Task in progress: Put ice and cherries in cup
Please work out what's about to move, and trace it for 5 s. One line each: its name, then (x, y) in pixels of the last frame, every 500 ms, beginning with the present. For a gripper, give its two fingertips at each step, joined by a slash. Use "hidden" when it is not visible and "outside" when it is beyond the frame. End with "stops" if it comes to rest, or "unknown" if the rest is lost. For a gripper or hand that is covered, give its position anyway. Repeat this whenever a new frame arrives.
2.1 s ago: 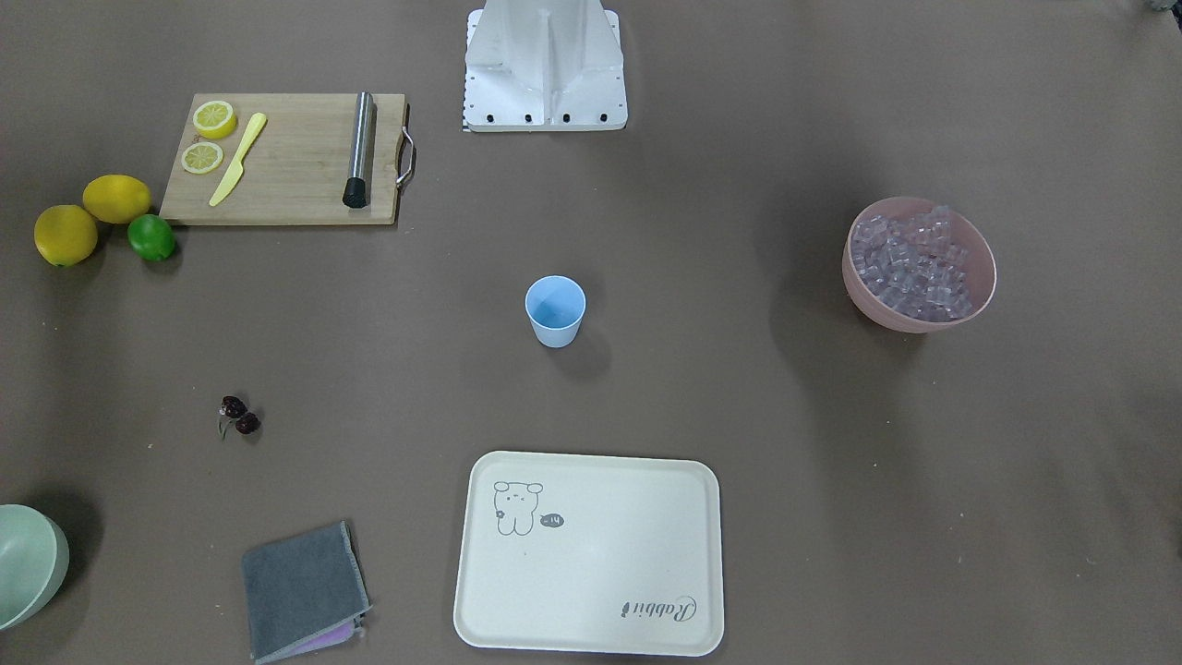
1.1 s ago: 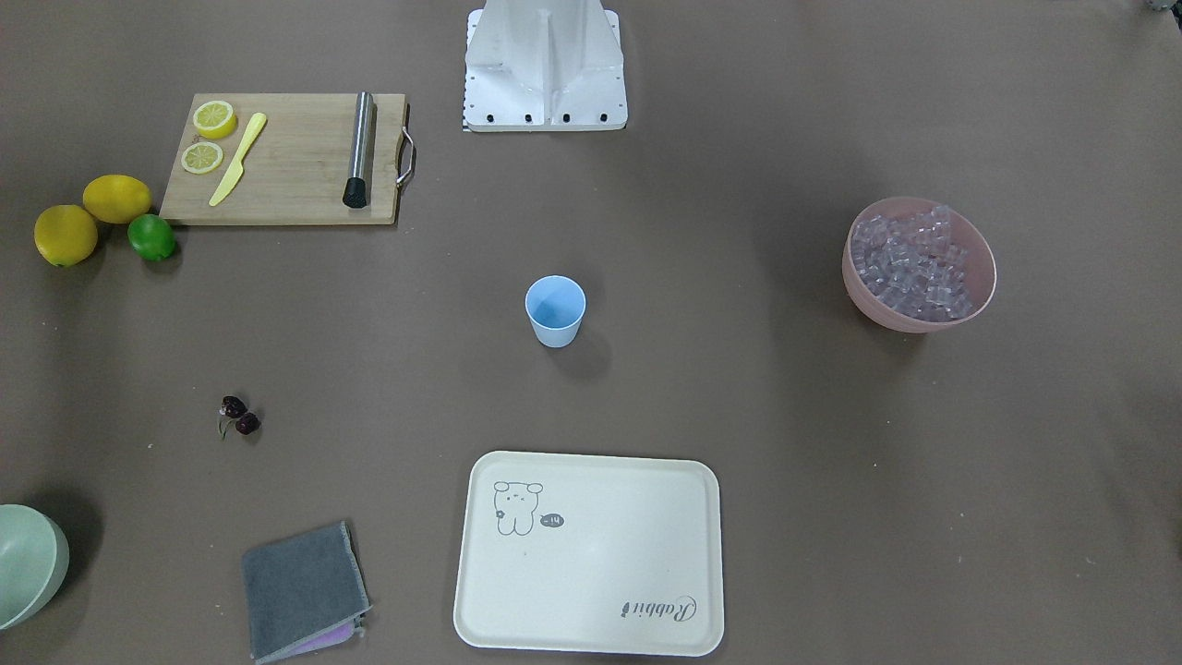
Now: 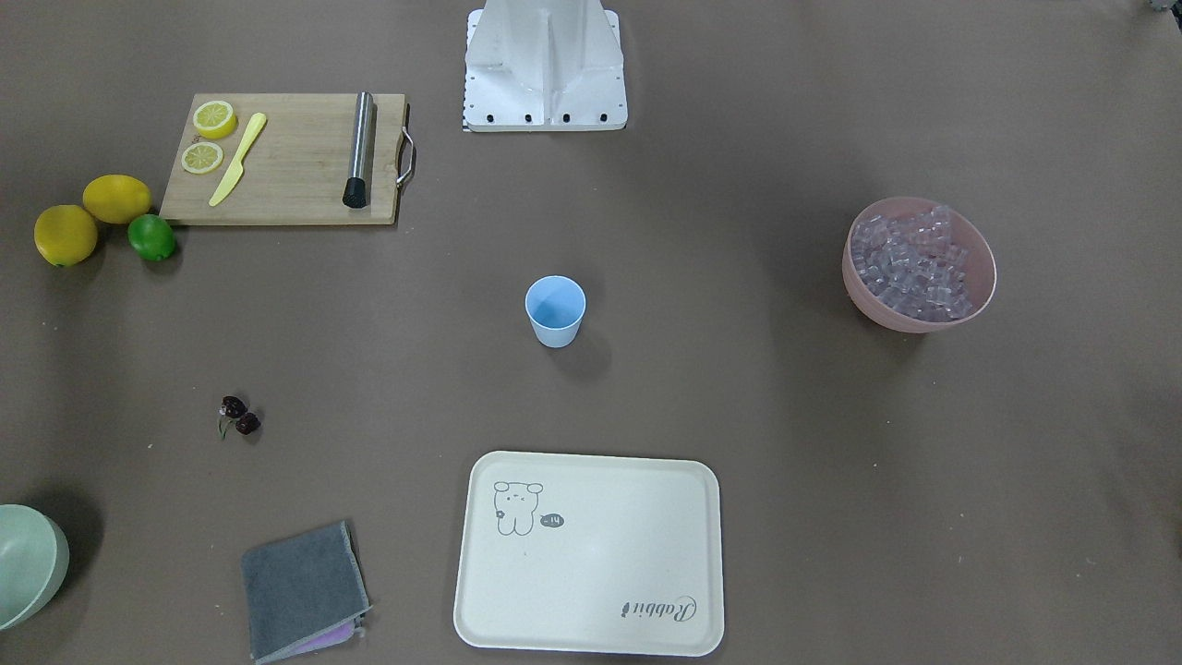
clear ice cube: (901, 260) (901, 260) (901, 260) (901, 260) (901, 260) (901, 260) (901, 260) (901, 260) (912, 263) (947, 273) (874, 271)
robot's left gripper: outside outside/(1169, 321) (1058, 297)/(987, 270) (940, 287)/(877, 255) (942, 280)/(884, 243) (943, 278)/(887, 242) (933, 279)/(878, 244) (917, 278)/(876, 250) (911, 271)/(891, 256) (958, 274)/(935, 258) (915, 314)/(888, 294)

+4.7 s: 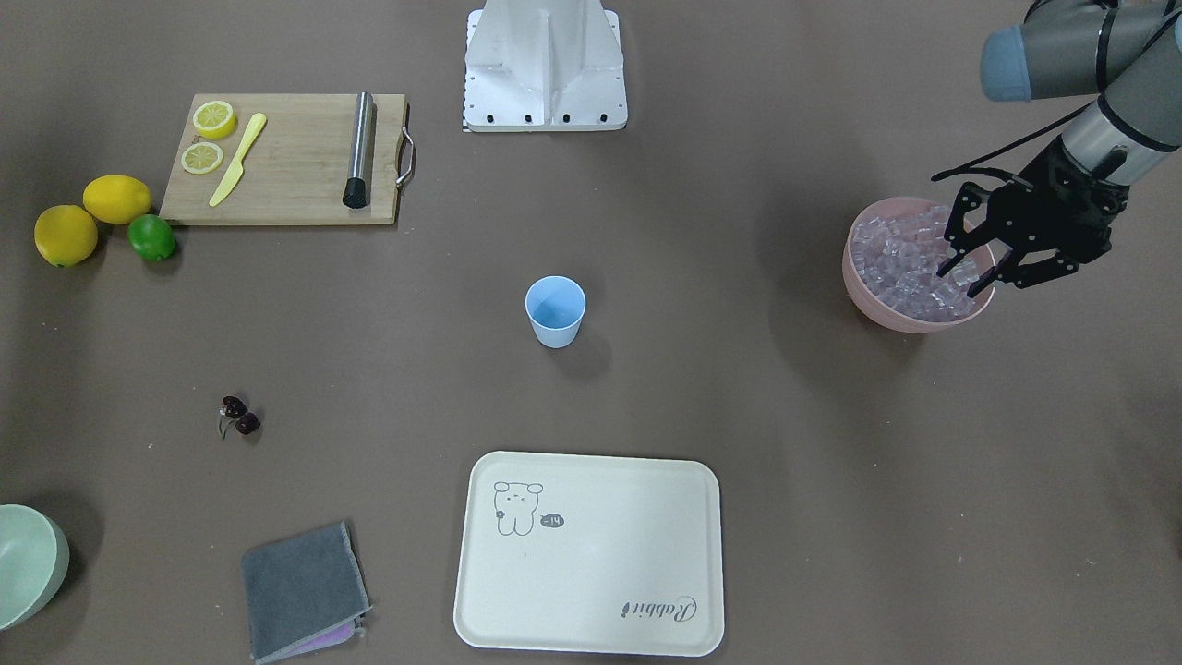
clear ice cube: (960, 277) (816, 267) (672, 258) (614, 264) (590, 277) (566, 290) hidden hidden hidden hidden hidden
robot's left gripper: (969, 288)/(943, 271) (846, 310)/(819, 289) (673, 281)/(648, 262) (594, 286)/(572, 269) (577, 294)/(555, 278) (566, 305)/(545, 289) (561, 315)/(540, 298) (583, 313)/(533, 271) (655, 319)/(600, 272) (785, 334)/(731, 284) (914, 339)/(860, 288)

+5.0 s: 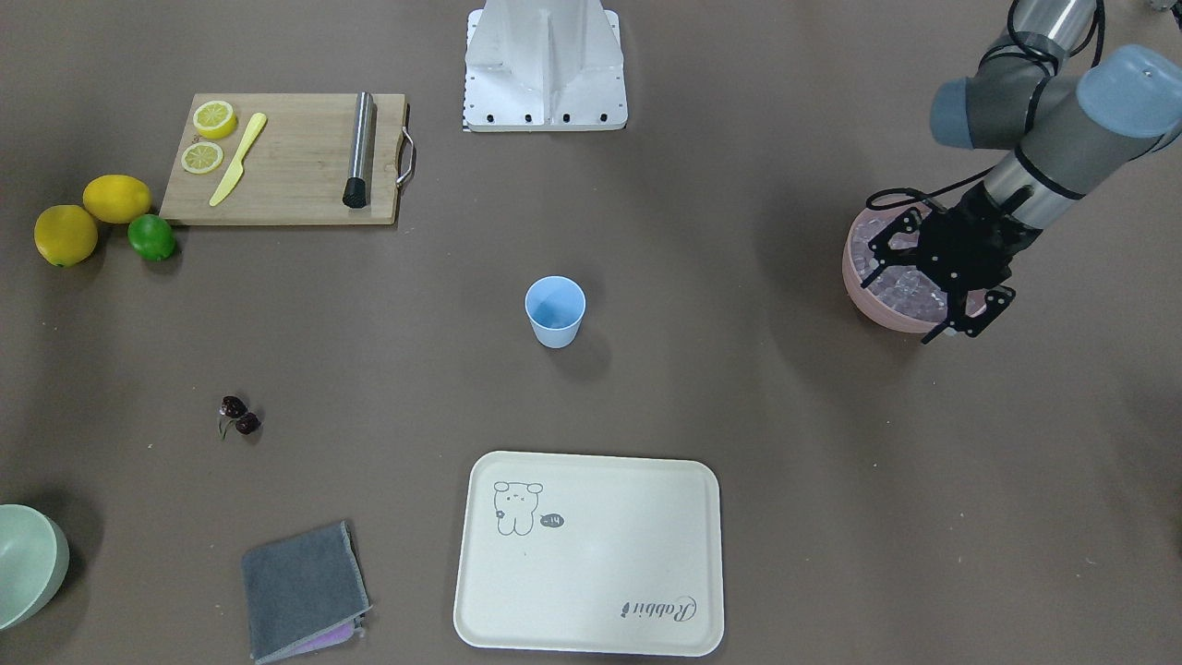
robot's left gripper: (910, 339)/(856, 289) (1018, 322)/(962, 274) (1044, 311)/(987, 265) (1038, 309)/(981, 263) (1030, 310)/(974, 263) (989, 309)/(939, 260) (970, 308)/(924, 259) (957, 304)/(914, 255) (960, 307)/(917, 259) (940, 296)/(917, 272) (918, 276)/(918, 276)

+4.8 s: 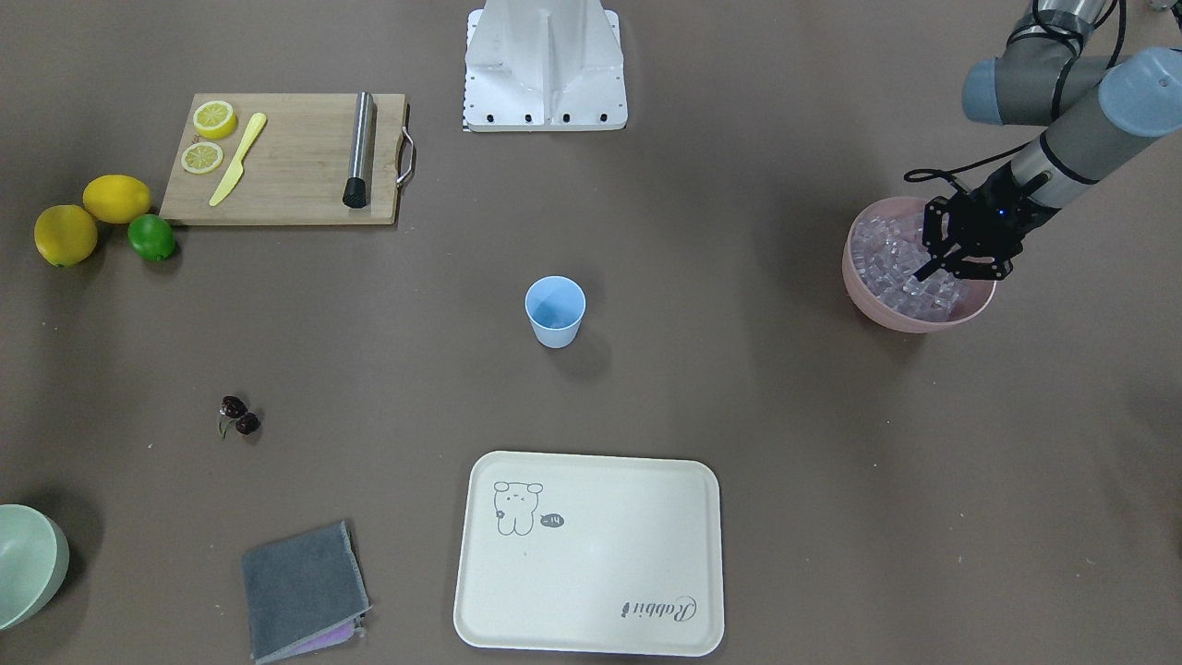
robot's left gripper: (920, 279)/(920, 278) (917, 268)/(917, 268) (926, 285)/(902, 259) (950, 298)/(902, 251) (942, 299)/(896, 252) (936, 302)/(891, 256) (927, 306)/(882, 261) (928, 299)/(891, 263) (929, 290)/(904, 267) (929, 282)/(903, 259) (944, 280)/(918, 255)

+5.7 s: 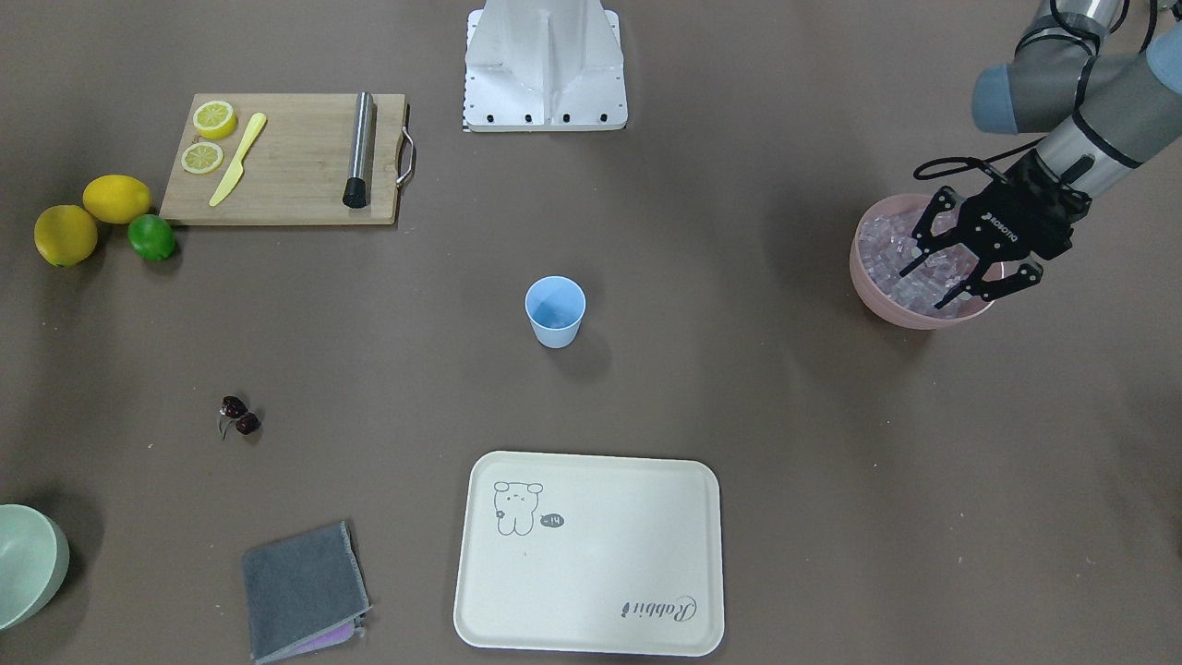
clear ice cube: (909, 288) (789, 292) (670, 296) (602, 292) (536, 288) (541, 285) (546, 286) (548, 296) hidden hidden hidden
clear ice cube: (931, 292) (812, 295) (694, 297) (625, 293) (558, 288) (564, 285) (569, 285) (571, 294) (568, 303) (565, 311) (563, 314)
robot's left gripper: (936, 303)/(906, 275) (860, 318)/(828, 289) (709, 311)/(678, 285) (589, 285)/(559, 262) (563, 298)/(533, 276) (570, 296)/(538, 275) (575, 294)/(543, 273) (577, 303)/(545, 283) (578, 308)/(545, 288) (586, 306)/(535, 275) (640, 321)/(584, 288)

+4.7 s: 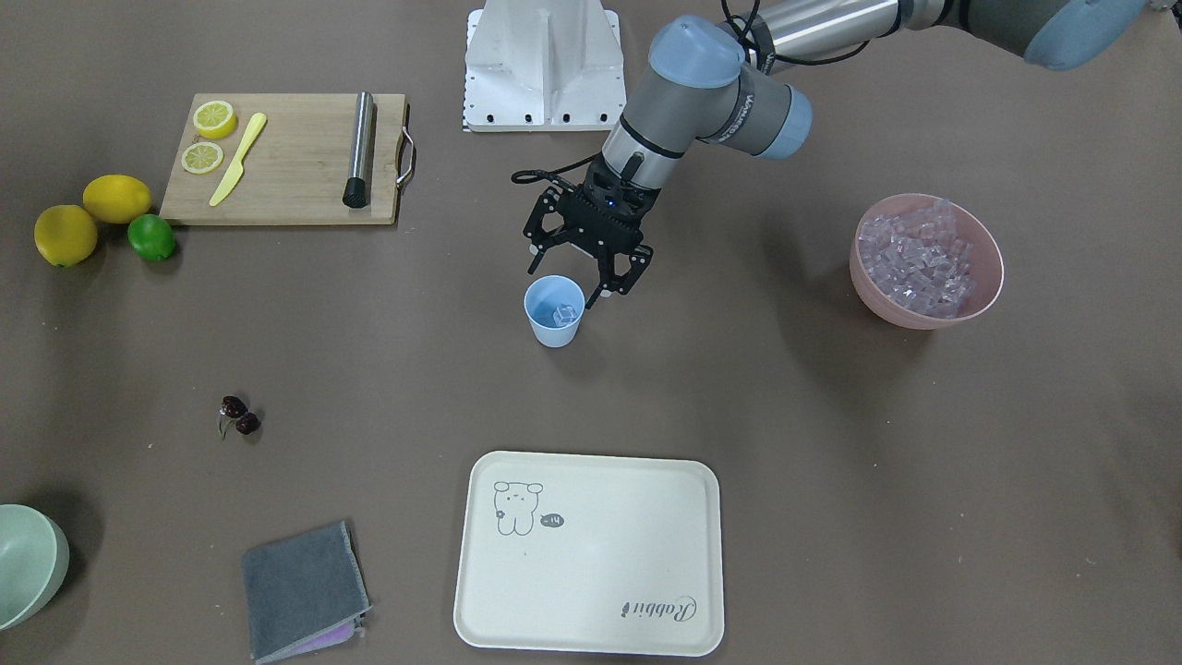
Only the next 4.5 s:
robot's left gripper: (590, 304)/(539, 272) (698, 342)/(639, 308) (943, 374)/(876, 343) (1166, 346)/(1094, 316) outside/(1126, 307) outside/(1165, 301) outside/(1173, 300) outside outside outside
robot's right gripper: outside outside (8, 369)/outside (121, 380)/(23, 399) (194, 365)/(103, 384) (250, 364)/(166, 381) (263, 382)/(185, 397) (273, 407)/(201, 424) stops

